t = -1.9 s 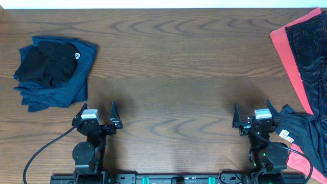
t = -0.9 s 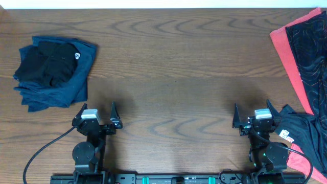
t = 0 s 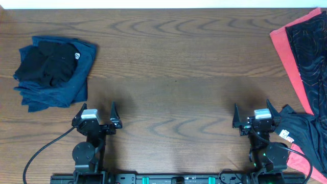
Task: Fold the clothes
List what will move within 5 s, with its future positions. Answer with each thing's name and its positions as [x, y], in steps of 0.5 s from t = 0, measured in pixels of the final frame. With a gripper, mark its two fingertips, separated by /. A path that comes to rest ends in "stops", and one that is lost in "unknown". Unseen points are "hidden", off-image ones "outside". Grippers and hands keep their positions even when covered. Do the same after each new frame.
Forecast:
black patterned jersey: [312, 91] [312, 91] [312, 91] [312, 91] [312, 91] [312, 91] [312, 91] [312, 91] [312, 91] [308, 75] [288, 74]
robot's left gripper: [88, 104]/[115, 102] [88, 105]/[114, 103] [95, 108]/[119, 105] [95, 107]/[119, 101] [94, 104]/[119, 98] stops
robot's right gripper: [236, 104]/[265, 100] [233, 104]/[261, 100] [236, 106]/[263, 106] [241, 103]/[268, 107] [256, 102]/[282, 114] [266, 120]/[288, 136] [271, 123]/[287, 139] [277, 131]/[282, 135] [280, 134]/[280, 134] [251, 77]/[251, 77] [180, 75]/[180, 75]

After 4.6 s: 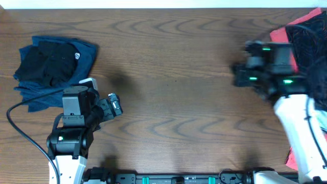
black patterned jersey: [308, 72] [284, 74] [252, 82] [245, 83] [245, 83] [245, 83] [245, 83] [246, 79] [238, 69] [237, 72] [246, 79]
red shirt: [309, 86] [307, 86] [292, 95] [288, 98] [288, 98] [288, 98] [288, 98] [286, 98] [269, 99] [260, 100] [264, 101]
robot's left gripper: [95, 104]/[119, 98] [95, 104]/[119, 98] [95, 104]/[119, 98] [96, 101]/[119, 92] [130, 105]/[149, 95] [167, 110]/[186, 102] [190, 107]/[200, 103] [180, 98]/[180, 98] [143, 65]/[143, 64] [139, 64]/[139, 64] [127, 76]/[128, 76]
robot's right gripper: [230, 70]/[230, 70] [172, 76]/[172, 76] [140, 76]/[148, 71] [206, 68]/[231, 68] [248, 79]/[273, 89] [249, 80]/[274, 91] [249, 81]/[274, 92] [248, 89]/[274, 99] [242, 104]/[259, 111] [238, 114]/[255, 121] [287, 123]/[287, 123]

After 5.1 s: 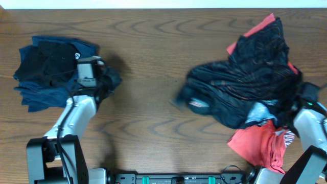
black patterned jersey: [248, 80] [252, 83] [255, 85] [255, 85] [254, 85] [249, 83] [242, 79] [237, 77] [236, 77] [234, 76] [220, 71]
robot's left gripper: [117, 76]/[117, 76] [133, 79]/[133, 79] [175, 107]/[188, 105] [192, 111]/[206, 110] [201, 108]/[202, 108] [167, 77]/[168, 77] [106, 37]/[106, 37] [174, 90]/[183, 88] [186, 99]/[196, 97] [191, 90]/[192, 90] [148, 64]/[148, 64]
robot's right gripper: [298, 127]/[298, 127] [302, 127]/[302, 128] [300, 127]/[301, 128] [294, 126]/[298, 132] [289, 128]/[294, 135] [288, 129]/[293, 136] [289, 129]/[292, 133] stops

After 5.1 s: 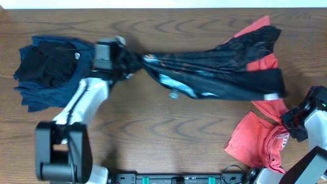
black patterned jersey: [214, 69] [187, 74] [186, 74] [186, 74] [186, 74] [186, 74] [186, 74] [186, 74] [184, 73] [175, 71] [166, 67]
red shirt: [262, 101] [261, 101] [262, 101] [262, 100] [273, 102] [283, 101] [285, 100] [285, 104] [286, 121] [286, 126] [286, 126]
robot's left gripper: [137, 59]/[137, 58] [117, 71]/[118, 70] [117, 81]/[118, 81] [117, 81]/[118, 81] [117, 81]/[118, 81] [117, 81]/[118, 81] [117, 81]/[118, 81] [117, 81]/[118, 81] [116, 70]/[116, 70] [94, 34]/[109, 27] [126, 90]/[146, 80]
robot's right gripper: [290, 128]/[293, 132] [305, 123]/[308, 128] [270, 68]/[274, 69] [248, 66]/[254, 68] [273, 66]/[279, 70] outside [277, 57]/[279, 57] [280, 68]/[280, 68] [326, 81]/outside [304, 64]/[308, 67] [285, 65]/[290, 68]

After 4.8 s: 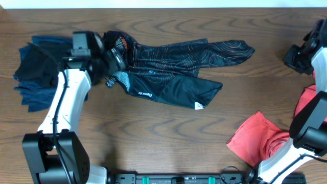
black patterned jersey: [167, 67] [165, 67] [165, 67] [165, 67] [165, 67] [163, 68] [162, 81] [160, 81] stops
robot's left gripper: [108, 76]/[128, 66] [145, 100]/[165, 91] [152, 105]/[171, 93] [156, 104]/[175, 92] [165, 98]/[183, 86] [167, 96]/[167, 95] [126, 121]/[126, 121] [109, 121]/[110, 121] stops
robot's right gripper: [288, 63]/[293, 66] [284, 67]/[288, 70] [283, 69]/[288, 71] [283, 69]/[288, 72] [283, 70]/[287, 72] [282, 70]/[288, 73] [265, 69]/[274, 73] [245, 79]/[254, 82] [242, 76]/[251, 80] [239, 76]/[241, 77] [241, 79]/[241, 79]

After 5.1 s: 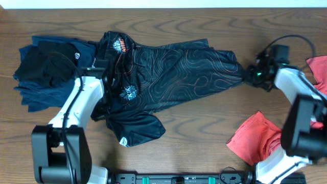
black patterned jersey: [159, 81] [197, 59] [188, 62] [186, 65] [213, 29] [233, 27] [242, 33] stops
robot's left gripper: [107, 117]/[107, 117] [88, 59]/[89, 59] [48, 38]/[48, 37] [91, 10]/[91, 10] outside [97, 13]/[97, 13] [146, 48]/[155, 47] [168, 61]/[181, 61] [180, 58]/[195, 59] [183, 59]/[196, 57] [191, 60]/[199, 59]
robot's right gripper: [247, 77]/[247, 77] [320, 28]/[320, 28] outside [309, 13]/[309, 13] outside outside [316, 48]/[316, 48] stops

